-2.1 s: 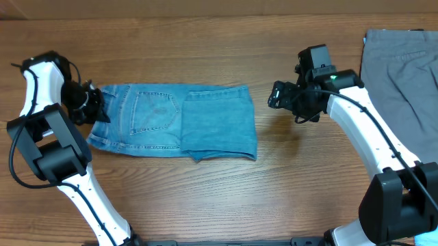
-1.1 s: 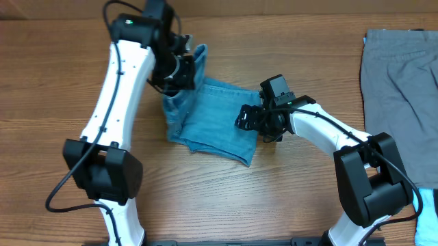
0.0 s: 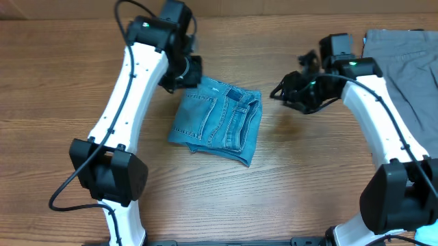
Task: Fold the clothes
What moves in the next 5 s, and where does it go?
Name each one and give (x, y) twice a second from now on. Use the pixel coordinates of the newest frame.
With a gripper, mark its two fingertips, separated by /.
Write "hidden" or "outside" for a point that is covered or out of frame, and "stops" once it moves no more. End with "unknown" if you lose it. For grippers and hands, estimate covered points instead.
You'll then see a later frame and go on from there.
robot's left gripper: (187, 85)/(195, 85) (188, 101)/(188, 101) (192, 123)/(192, 123) (188, 125)/(188, 125) (162, 100)/(195, 101) (143, 100)/(174, 95) (150, 105)/(179, 101) (153, 103)/(180, 98) (163, 113)/(186, 108) (177, 120)/(199, 114) (195, 119)/(204, 117)
robot's right gripper: (271, 97)/(281, 103) (226, 119)/(226, 119) (230, 149)/(230, 149) (268, 142)/(268, 142) (269, 101)/(296, 114) (304, 92)/(329, 110) stops

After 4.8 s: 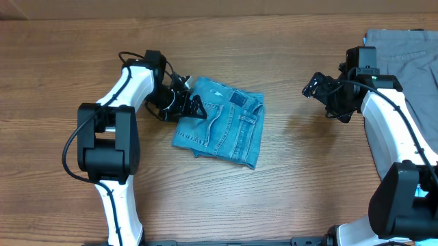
blue denim jeans: (220, 122) (231, 122) (243, 118) (241, 115) (172, 98) (96, 95) (77, 100) (87, 90) (99, 62) (81, 81) (87, 77)
robot's left gripper: (188, 119)/(206, 116) (201, 118)/(208, 116) (214, 115)/(221, 112) (216, 114)/(217, 113) (154, 100)/(155, 99) (51, 150)/(52, 119) (67, 147)/(68, 138) (85, 128)/(85, 127) (103, 93)/(103, 93) (67, 118)/(67, 117) (63, 132)/(63, 132)
robot's right gripper: (304, 92)/(329, 109) (303, 90)/(329, 108) (295, 98)/(320, 116) (290, 107)/(315, 124) (290, 110)/(315, 128) (290, 108)/(314, 125) (290, 105)/(314, 123) (290, 107)/(314, 124) (290, 114)/(315, 132) stops

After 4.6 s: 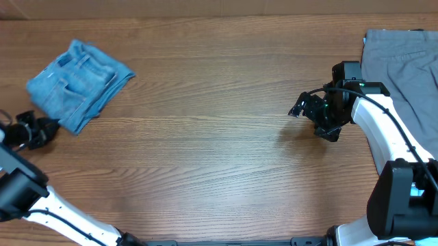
blue denim jeans: (78, 85) (89, 75) (100, 65) (107, 59) (106, 59) (105, 59) (101, 59) (88, 54) (75, 50) stops
robot's left gripper: (59, 124)/(59, 124) (71, 130)/(71, 130) (124, 112)/(123, 85) (116, 127)/(122, 101) (141, 49)/(141, 49) (155, 62)/(156, 62) (145, 70)/(145, 69) (126, 73)/(126, 73) (109, 68)/(110, 68) (118, 59)/(119, 59) (121, 67)/(121, 67)
robot's right gripper: (290, 114)/(315, 132) (290, 111)/(315, 129) (290, 115)/(315, 133) (290, 114)/(315, 132) (290, 112)/(315, 129) (290, 116)/(315, 134) (290, 118)/(315, 135) (290, 122)/(316, 141) (290, 124)/(316, 143) (279, 127)/(306, 144) (270, 124)/(298, 139)

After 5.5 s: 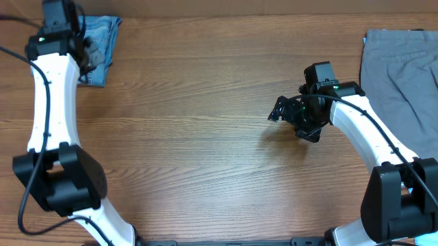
robot's left gripper: (84, 67)/(84, 67) (84, 102)/(84, 102) (88, 94)/(88, 94) (89, 87)/(89, 87) (98, 83)/(99, 83) (103, 79)/(103, 79) (101, 77)/(106, 72) (85, 68)/(107, 43) (102, 49)/(132, 26) (148, 38)/(189, 26) (145, 37)/(187, 26)
robot's right gripper: (269, 119)/(296, 134) (270, 117)/(296, 132) (270, 117)/(297, 132) (270, 118)/(297, 132) (270, 121)/(297, 135) (270, 120)/(297, 135) (273, 118)/(300, 133) (301, 105)/(330, 122) (320, 138)/(353, 154) (343, 167)/(378, 183) (344, 165)/(380, 181)

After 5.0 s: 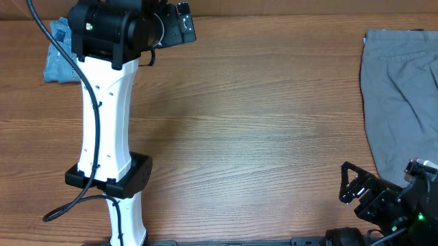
robot's left gripper: (145, 37)/(187, 26) (145, 37)/(187, 26) (145, 37)/(187, 26) (144, 37)/(186, 26) (144, 37)/(186, 26) (144, 37)/(186, 26) (144, 37)/(186, 26) (144, 37)/(186, 26) (144, 37)/(186, 26) (140, 52)/(182, 42) (129, 103)/(170, 103)
robot's right gripper: (344, 165)/(380, 181) (344, 165)/(380, 181) (355, 158)/(390, 171) (319, 140)/(355, 137) (313, 136)/(349, 130) (318, 134)/(355, 131) (313, 139)/(348, 138) stops

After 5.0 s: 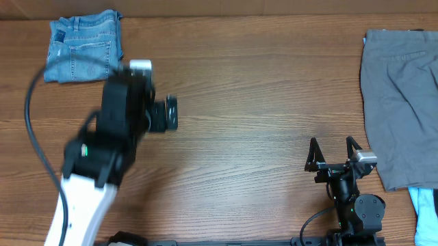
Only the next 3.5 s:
robot's left gripper: (129, 103)/(170, 103) (113, 137)/(152, 135) (112, 138)/(151, 138) (122, 140)/(159, 145) (128, 141)/(165, 149) stops

